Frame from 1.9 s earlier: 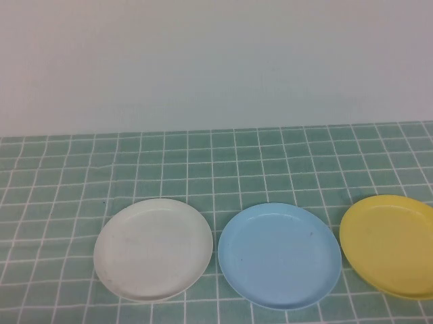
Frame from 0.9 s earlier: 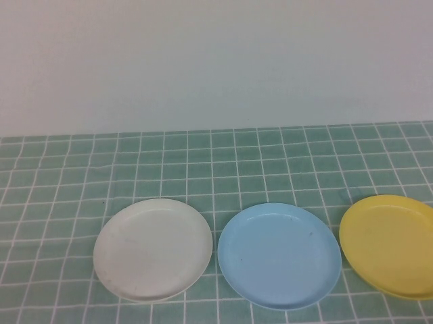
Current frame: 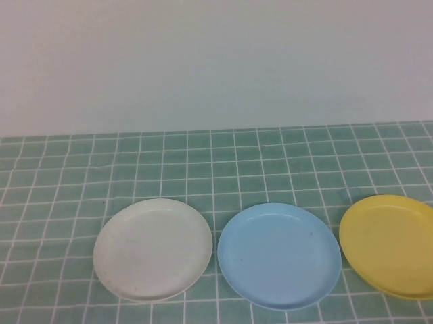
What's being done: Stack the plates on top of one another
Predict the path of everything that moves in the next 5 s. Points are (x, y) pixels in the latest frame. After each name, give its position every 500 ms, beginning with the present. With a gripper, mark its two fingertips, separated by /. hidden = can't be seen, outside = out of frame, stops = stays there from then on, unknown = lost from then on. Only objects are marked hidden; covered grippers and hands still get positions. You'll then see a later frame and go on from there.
white plate: (154, 250) (154, 250) (154, 250) (154, 250) (154, 250) (154, 250) (154, 250) (154, 250) (157, 248) (160, 246) (160, 204)
robot's left gripper: outside outside outside (36, 242)/(36, 242) (100, 240)/(100, 240) (112, 232)/(112, 232) (89, 246)/(107, 239) (95, 262)/(112, 254) (105, 262)/(107, 261) (105, 251)/(105, 251) (102, 214)/(102, 214)

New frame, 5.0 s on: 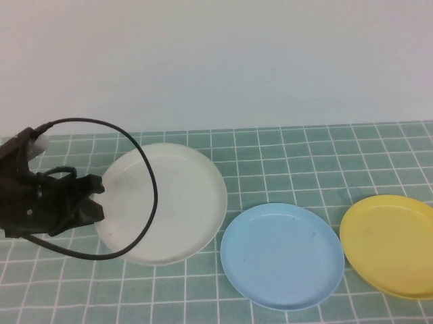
white plate: (160, 204) (231, 207) (288, 233) (294, 247) (284, 254) stops
robot's left gripper: (102, 214)/(102, 214) (166, 211)/(166, 211) (227, 231)/(228, 230) (237, 244)/(237, 244) (222, 244)/(230, 242) (242, 211)/(242, 211) (239, 132)/(239, 131) (206, 134)/(206, 134) (126, 35)/(126, 35) (23, 185)/(23, 185) outside

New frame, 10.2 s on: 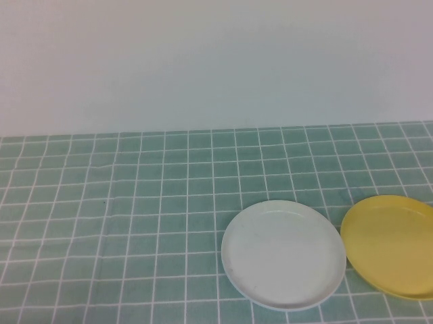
yellow plate: (399, 247) (399, 247) (399, 247) (399, 247) (399, 247) (399, 240) (401, 197) (400, 147) (329, 167) (286, 234) (283, 247)
robot's right gripper: outside outside outside outside outside outside outside outside (402, 154)/(403, 154) (341, 217)/(342, 217) (338, 230)/(340, 230)

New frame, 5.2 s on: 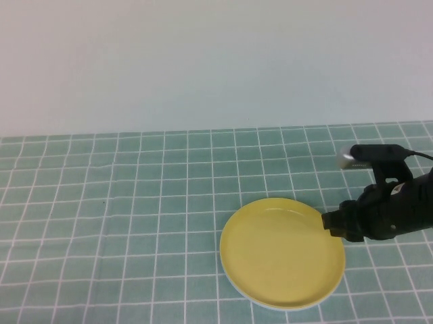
robot's right gripper: (332, 230)/(345, 229) (352, 181)/(358, 179) outside outside outside outside outside outside outside outside outside

